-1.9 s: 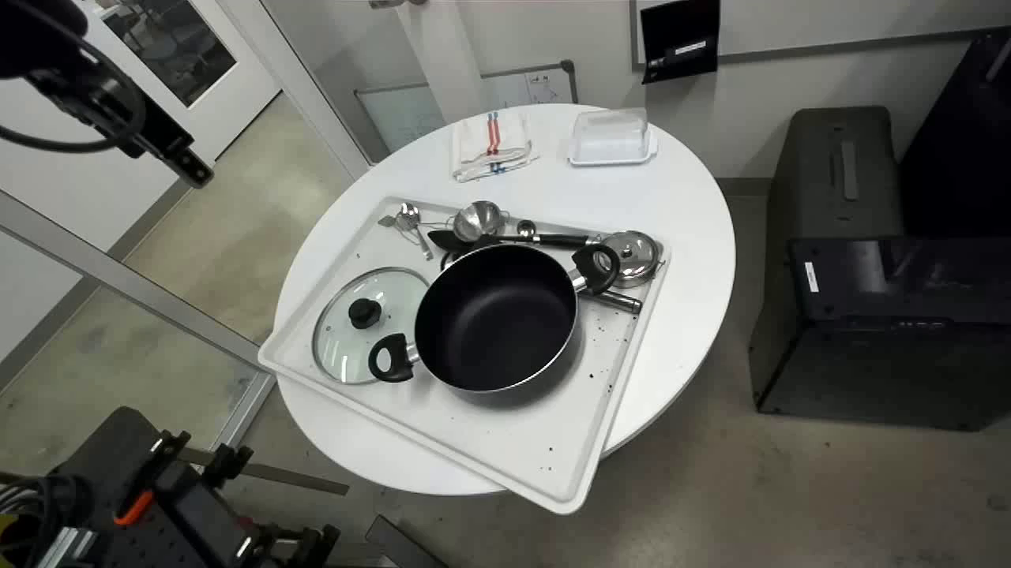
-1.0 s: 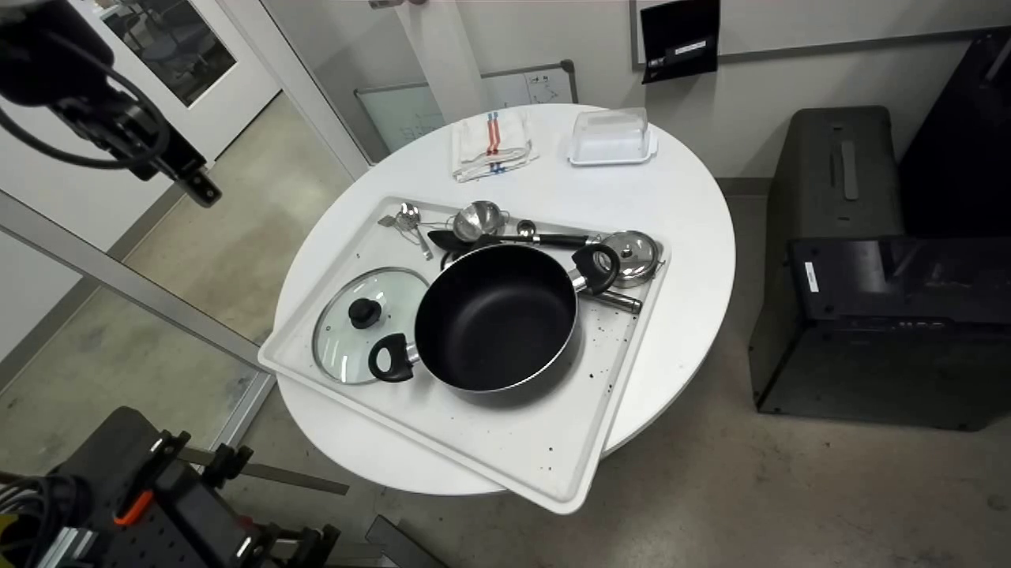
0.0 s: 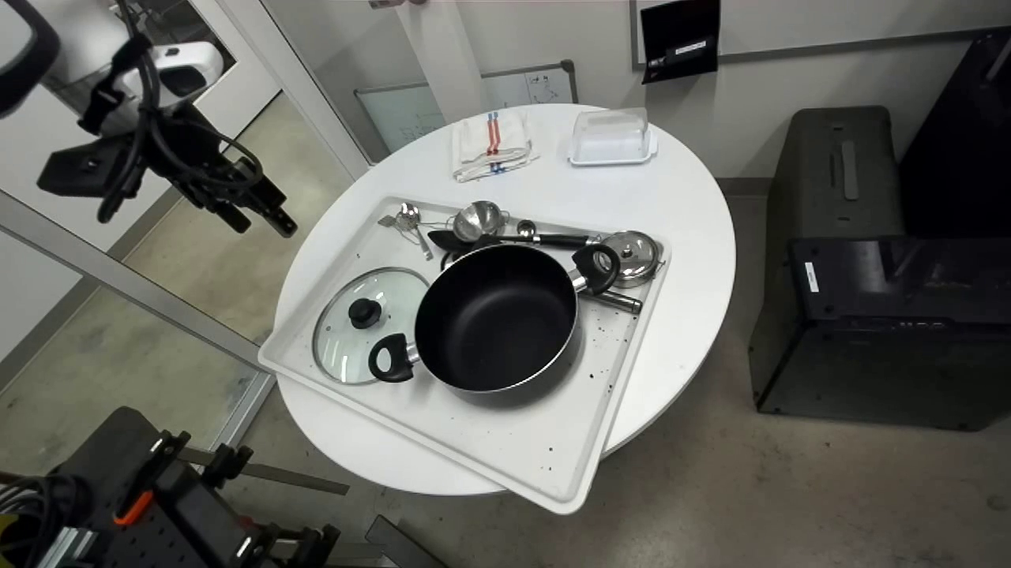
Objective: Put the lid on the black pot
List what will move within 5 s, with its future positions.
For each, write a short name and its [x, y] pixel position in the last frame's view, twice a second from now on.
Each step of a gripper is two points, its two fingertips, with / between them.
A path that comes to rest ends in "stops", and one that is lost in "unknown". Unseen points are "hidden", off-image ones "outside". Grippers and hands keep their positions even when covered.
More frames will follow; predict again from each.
glass lid with black knob: [374, 325] [374, 325] [374, 325] [374, 325] [374, 325] [375, 325] [374, 324] [363, 314] [350, 289] [359, 265] [382, 254]
gripper: [292, 231]/[249, 227] [315, 253]/[275, 252] [343, 273]/[305, 271] [370, 301]/[333, 300] [376, 310]/[340, 309] [379, 313]/[351, 312] [375, 313]/[356, 312] [365, 304]/[345, 304] [346, 277]/[326, 278] [350, 249]/[330, 246] [380, 244]/[363, 238]

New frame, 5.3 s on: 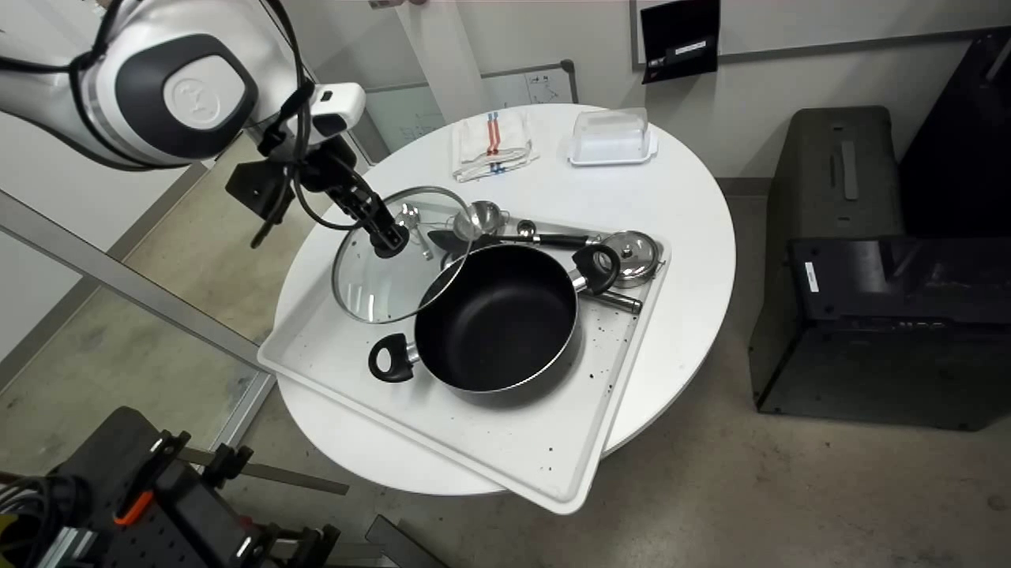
glass lid with black knob: [401, 254] [432, 263] [463, 271] [467, 275] [471, 278] [476, 282] [482, 294] [488, 306] [493, 315] stops
gripper: [398, 245]/[382, 236] [429, 255]/[416, 243] [457, 267]/[445, 251] [469, 270]/[458, 252] [460, 273]/[450, 254] [473, 275]/[463, 255] [484, 287]/[475, 266] [489, 306]/[482, 284] stops

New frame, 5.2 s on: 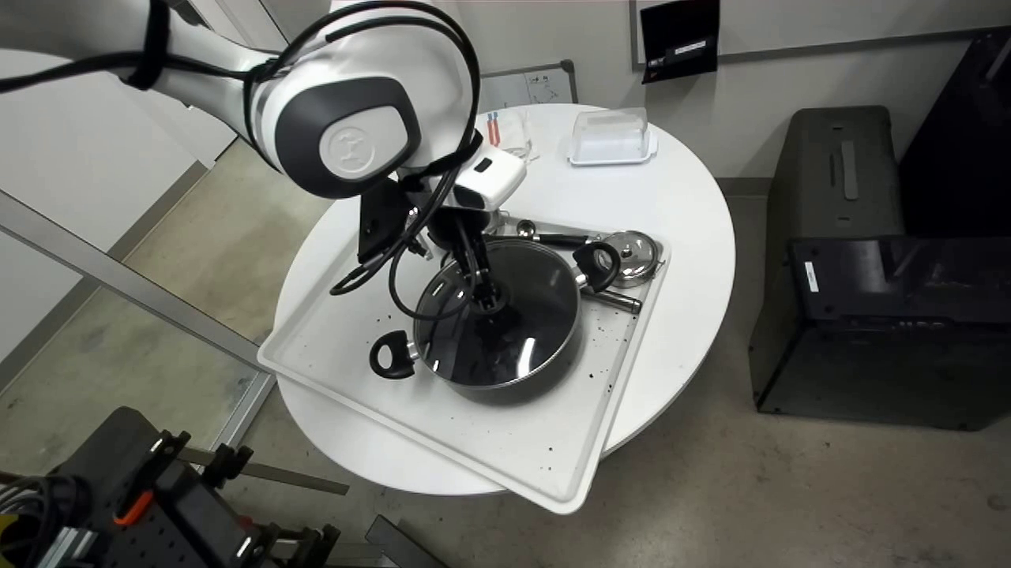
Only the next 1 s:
gripper: [492, 310]/[486, 288] [490, 305]/[484, 282] [492, 301]/[481, 263]

